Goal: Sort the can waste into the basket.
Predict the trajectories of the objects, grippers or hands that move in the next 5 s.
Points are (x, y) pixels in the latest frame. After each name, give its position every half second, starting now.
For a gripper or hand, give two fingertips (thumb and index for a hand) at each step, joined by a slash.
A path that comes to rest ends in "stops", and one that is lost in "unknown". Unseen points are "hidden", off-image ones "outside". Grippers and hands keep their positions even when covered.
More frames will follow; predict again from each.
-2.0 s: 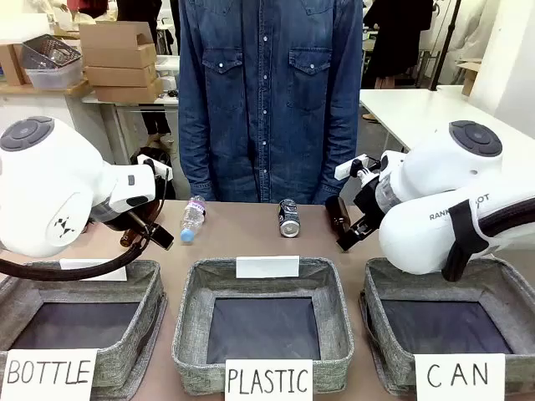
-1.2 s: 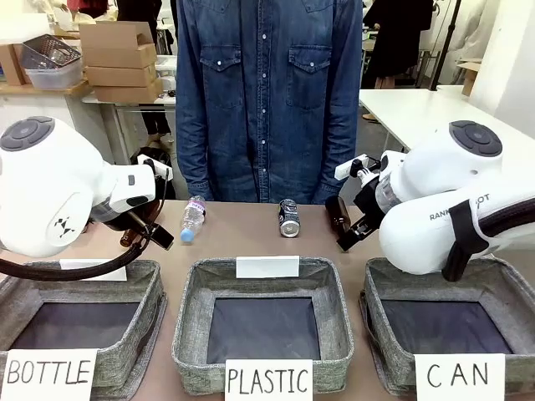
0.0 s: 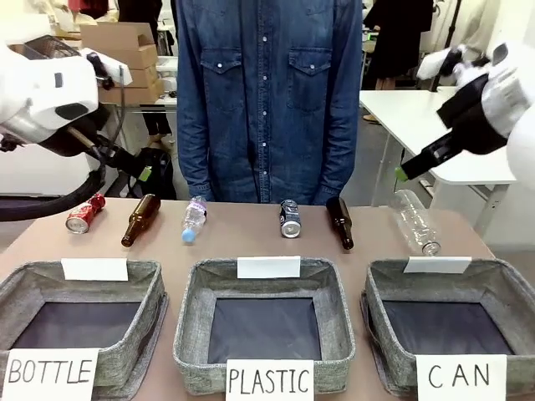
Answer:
brown glass bottle: (140, 218) (140, 218) (140, 218) (140, 218) (140, 218) (144, 213) (172, 180) (211, 108) (202, 108) (122, 243) (88, 319)
hand on the left: outside outside outside outside (182, 187)/(169, 193) (160, 211)/(135, 214) (181, 171)/(161, 183) (202, 106)/(224, 108) (193, 108)/(219, 116) (142, 242)/(109, 259) (106, 309)/(79, 332)
robot's left gripper: (142, 173)/(109, 153) (118, 178)/(102, 173) (12, 131)/(38, 165) (72, 127)/(85, 161) (72, 128)/(85, 163) (70, 127)/(83, 163) (70, 128)/(83, 164) (70, 128)/(83, 164) (70, 128)/(83, 164) (10, 131)/(16, 162) outside
robot's right gripper: (433, 152)/(398, 170) (410, 175)/(387, 175) (486, 175)/(503, 139) (461, 168)/(475, 127) (468, 171)/(485, 129) (459, 178)/(472, 136) (390, 191)/(372, 169) (407, 188)/(391, 164) (488, 197)/(484, 163) (423, 194)/(409, 167) (390, 196)/(372, 172)

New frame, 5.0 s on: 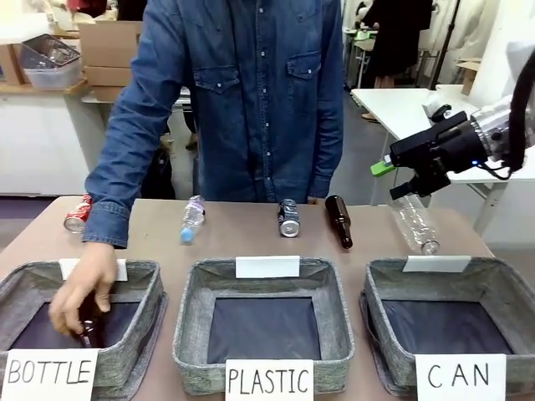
black Pepsi can: (288, 218) (288, 218) (288, 218) (288, 218) (288, 218) (288, 218) (288, 218) (290, 218) (289, 219) (299, 225) (366, 236)
brown glass bottle: (88, 319) (79, 319) (73, 321) (78, 319) (82, 318) stops
hand on the left: (106, 309)/(79, 332) (137, 240)/(99, 246) (235, 180)/(227, 185) (217, 201)/(209, 208) outside outside outside outside outside outside outside
hand on the right: outside outside outside outside outside outside outside (397, 183)/(412, 192) (393, 219)/(433, 213) outside outside
robot's left gripper: outside outside outside (3, 237)/(26, 262) outside/(13, 257) (45, 145)/(57, 185) (41, 142)/(53, 181) stops
robot's right gripper: (390, 196)/(372, 172) (398, 192)/(379, 167) (366, 192)/(343, 172) (313, 197)/(284, 188) (316, 208)/(286, 202) (306, 206)/(277, 202) (303, 216)/(278, 214) (293, 220)/(289, 220) (295, 220)/(283, 219) (298, 232)/(284, 232) (410, 267)/(399, 267)

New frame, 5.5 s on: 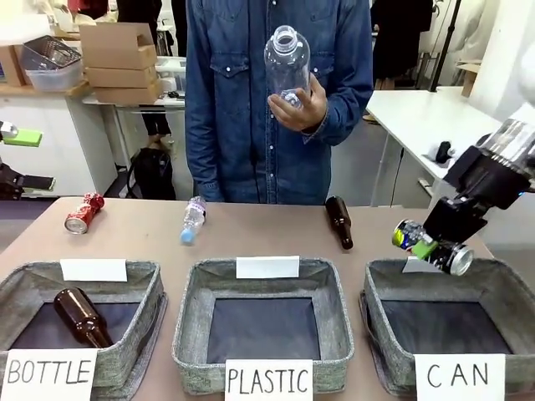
black Pepsi can: (432, 247) (478, 247) (502, 276) (473, 309) (467, 316) stops
small plastic bottle with blue cap: (193, 219) (193, 219) (193, 219) (193, 219) (193, 219) (193, 219) (193, 219) (193, 219) (193, 219) (190, 219) (198, 202)
large clear plastic bottle: (288, 68) (266, 162) (249, 299) (261, 322) (265, 326) stops
hand on the left: outside outside outside outside outside outside outside outside (222, 172)/(222, 185) (210, 203)/(204, 209) (208, 196)/(199, 205)
hand on the right: (312, 75)/(273, 97) (289, 148)/(267, 173) (265, 249)/(269, 268) (275, 248)/(281, 264) (299, 193)/(302, 204) outside outside outside outside outside outside
robot's left gripper: (40, 142)/(52, 182) (40, 142)/(52, 182) (40, 142)/(52, 182) (40, 142)/(52, 182) (40, 142)/(52, 182) (40, 142)/(52, 182) (40, 143)/(52, 182) (40, 143)/(52, 182) (69, 155)/(50, 174) (43, 163)/outside (60, 169)/(20, 166)
robot's right gripper: (428, 258)/(417, 255) (481, 260)/(475, 259) (514, 263)/(501, 273) (505, 266)/(493, 276) (497, 265)/(484, 271) (448, 217)/(439, 177) (456, 232)/(446, 199) stops

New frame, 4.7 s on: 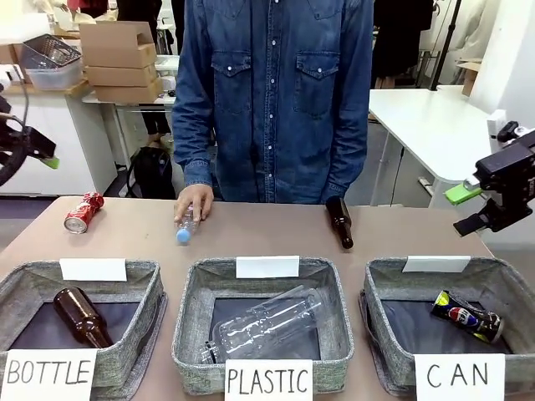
crushed red can: (84, 213) (84, 213) (84, 213) (84, 213) (84, 212) (81, 210) (78, 207) (67, 204) (24, 200) (15, 202) (153, 228)
small plastic bottle with blue cap: (189, 219) (217, 169) (240, 101) (233, 146) (219, 242) (217, 272) (215, 303) (213, 327) stops
hand on the left: (204, 218)/(196, 221) (219, 156)/(218, 180) (226, 92)/(250, 112) (224, 134)/(238, 150) (225, 209)/(211, 236) (228, 196)/(218, 216) (231, 184)/(225, 197) (233, 174)/(230, 181) outside outside outside
robot's left gripper: (54, 165)/(12, 162) (57, 175)/(20, 170) (81, 198)/(55, 194) (96, 200)/(72, 200) (93, 208)/(82, 208) (89, 215)/(87, 214) (93, 214)/(82, 214) (87, 200)/(77, 200) (38, 202)/(35, 195) (27, 213)/(27, 203) (151, 218)/(153, 205)
robot's right gripper: (457, 232)/(448, 199) (457, 232)/(448, 199) (457, 232)/(448, 199) (457, 232)/(448, 199) (457, 232)/(448, 199) (457, 232)/(448, 199) (457, 232)/(448, 199) (457, 232)/(448, 199) (458, 232)/(449, 199) (458, 232)/(448, 199) (483, 220)/(469, 196)

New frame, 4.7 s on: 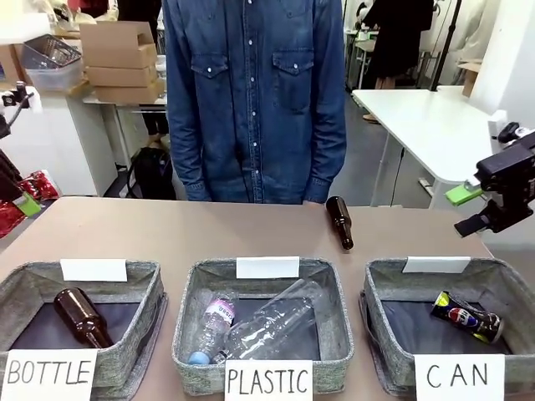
crushed red can: (20, 204) (242, 244) (417, 236) (449, 235) (449, 270) (448, 305) (456, 325) (464, 337) stops
brown glass bottle: (339, 221) (339, 221) (339, 221) (320, 203) (292, 140) (265, 76) (239, 54) (208, 64) (149, 157) (91, 250) (43, 325)
hand on the left: outside outside outside outside outside outside outside (224, 73)/(207, 84) (164, 164)/(143, 179) (104, 255)/(79, 275) (72, 314)/(46, 335)
hand on the right: outside (301, 185)/(301, 198) (325, 202)/(344, 215) (310, 185)/(334, 208) (290, 133)/(297, 153) (271, 81)/(261, 98) (276, 127)/(274, 141) (287, 184)/(296, 195) (296, 190)/(305, 199) (306, 196)/(314, 202) (313, 201)/(321, 205)
robot's left gripper: (36, 211)/(36, 202) (251, 250)/(254, 233) (426, 248)/(427, 231) (462, 246)/(458, 229) (465, 252)/(461, 231) (470, 254)/(464, 224) (464, 263)/(458, 225) (462, 263)/(456, 225) (430, 225)/(400, 190) (365, 240)/(339, 203) (388, 238)/(367, 203)
robot's right gripper: (458, 231)/(449, 199) outside/(533, 203) outside outside stops

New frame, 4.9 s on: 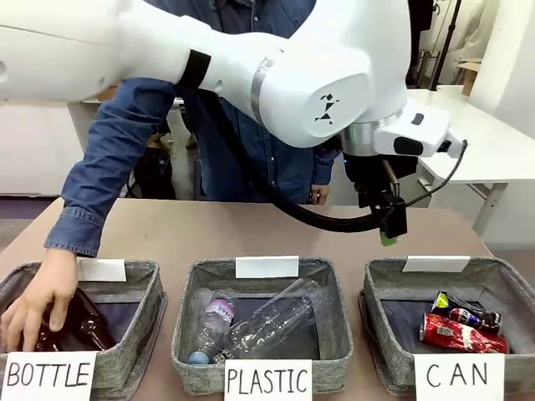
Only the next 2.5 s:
hand on the left: (55, 328)/(28, 351) (138, 256)/(121, 270) (204, 199)/(196, 206) outside outside outside
robot's left gripper: (389, 239)/(368, 204) (347, 221)/(327, 184) (225, 205)/(195, 189) (179, 201)/(156, 225) (113, 105)/(119, 149) (138, 132)/(136, 174)
robot's right gripper: outside outside outside outside (400, 232)/(391, 171) (400, 237)/(389, 177)

